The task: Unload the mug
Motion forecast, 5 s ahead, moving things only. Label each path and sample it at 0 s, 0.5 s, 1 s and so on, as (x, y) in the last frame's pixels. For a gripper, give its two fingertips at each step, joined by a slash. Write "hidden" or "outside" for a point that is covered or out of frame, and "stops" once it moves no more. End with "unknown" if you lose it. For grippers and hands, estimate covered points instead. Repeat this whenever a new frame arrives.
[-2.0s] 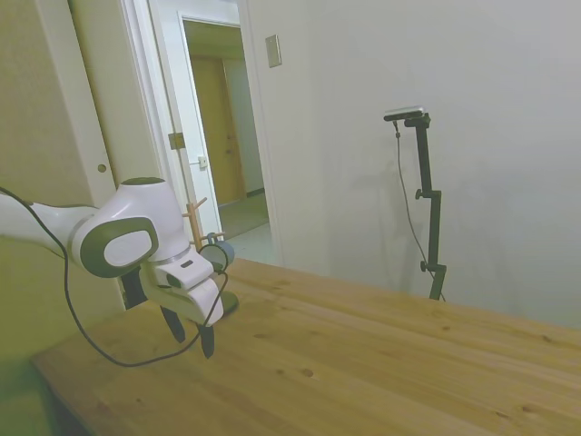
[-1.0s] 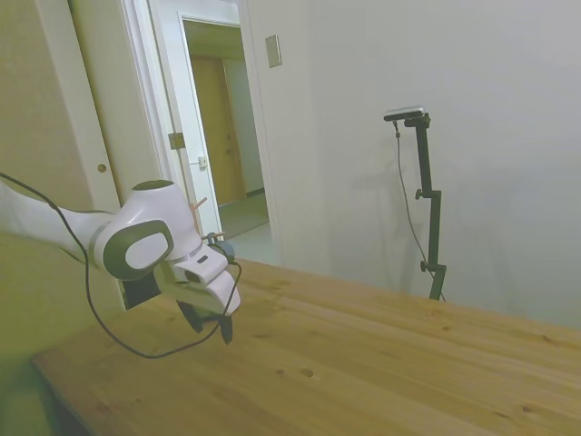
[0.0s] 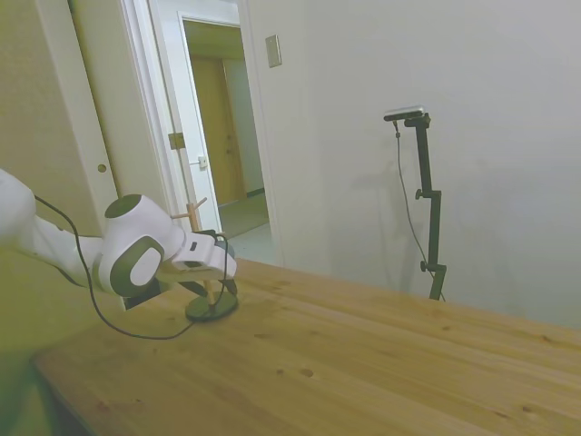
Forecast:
gripper: (235, 293)/(207, 294) (222, 263)/(195, 267) (233, 249)/(207, 253) (237, 257)/(211, 261) (240, 258)/(213, 262) (237, 254)/(211, 261) (238, 247)/(212, 257) (246, 251)/(221, 261) (244, 255)/(218, 266) (236, 259)/(224, 264) (232, 256)/(230, 257)

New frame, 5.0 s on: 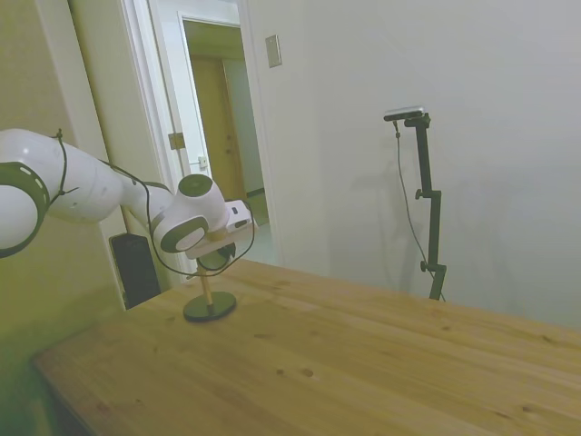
blue enamel mug: (215, 253) (215, 250) (218, 244) (223, 241) (238, 234) (233, 260) (229, 286) (234, 310) (238, 330) (240, 334) (241, 334)
gripper: (232, 256)/(230, 257) (231, 252)/(231, 252) (234, 246)/(234, 246) (239, 239)/(239, 239) (254, 233)/(253, 233) (262, 245)/(262, 245) (250, 285)/(250, 285) (260, 312)/(260, 312) (255, 336)/(255, 336) (258, 340)/(258, 340) (260, 342)/(260, 342)

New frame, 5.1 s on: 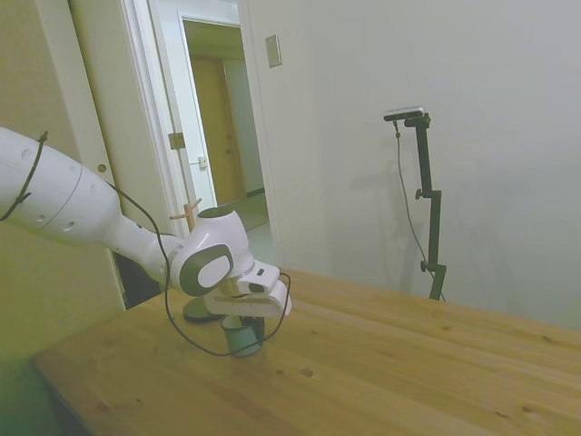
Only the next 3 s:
gripper: (260, 341)/(260, 341) (260, 340)/(260, 340) (264, 340)/(257, 339) (271, 334)/(251, 332) (271, 326)/(240, 325) (263, 308)/(232, 308) (228, 308)/(196, 309)

